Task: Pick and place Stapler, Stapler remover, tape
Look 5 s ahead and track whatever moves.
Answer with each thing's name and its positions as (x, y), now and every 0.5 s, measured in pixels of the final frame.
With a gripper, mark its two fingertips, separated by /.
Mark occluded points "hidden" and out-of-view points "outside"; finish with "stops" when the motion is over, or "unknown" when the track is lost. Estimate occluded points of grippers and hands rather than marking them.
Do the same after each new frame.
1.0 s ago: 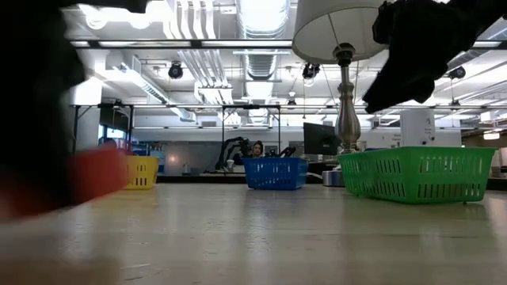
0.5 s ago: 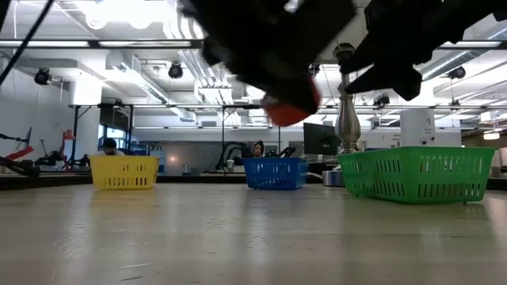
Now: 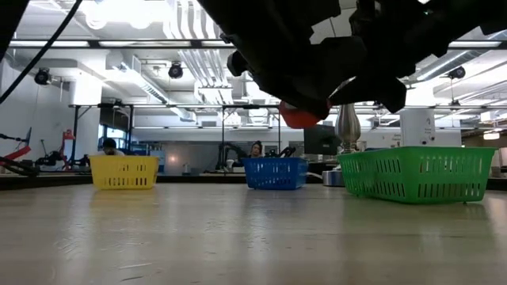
red tape roll: (305, 107) (305, 107) (305, 107) (319, 115) (363, 128) (437, 141) (431, 152) (428, 163) stops
robot's left gripper: (316, 111)/(322, 113) (318, 105)/(324, 107) (318, 103)/(326, 105) (318, 109)/(336, 112) (320, 109)/(337, 111) (317, 106)/(333, 108) (316, 110)/(331, 112) (297, 77)/(311, 77) (217, 45)/(225, 42) (171, 38)/(166, 24) (128, 41)/(120, 30)
robot's right gripper: (323, 84)/(329, 101) (309, 91)/(316, 108) (308, 92)/(313, 105) (321, 112)/(325, 121) (360, 103)/(362, 111) (434, 122)/(432, 130) (440, 136)/(434, 143) (407, 109)/(403, 116) (412, 30)/(400, 39) (420, 37)/(407, 47) (431, 15)/(418, 29)

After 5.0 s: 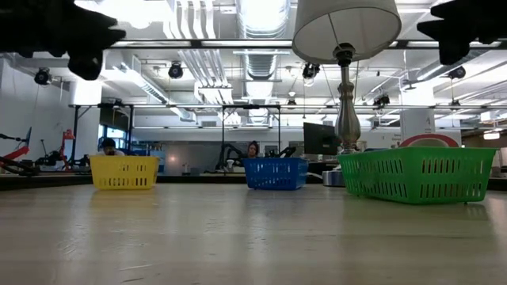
robot's left gripper: (128, 41)/(120, 30) (120, 61)/(114, 55) (125, 76)/(122, 71) stops
robot's right gripper: (431, 15)/(418, 29) (422, 39)/(409, 52) (420, 52)/(408, 63) stops

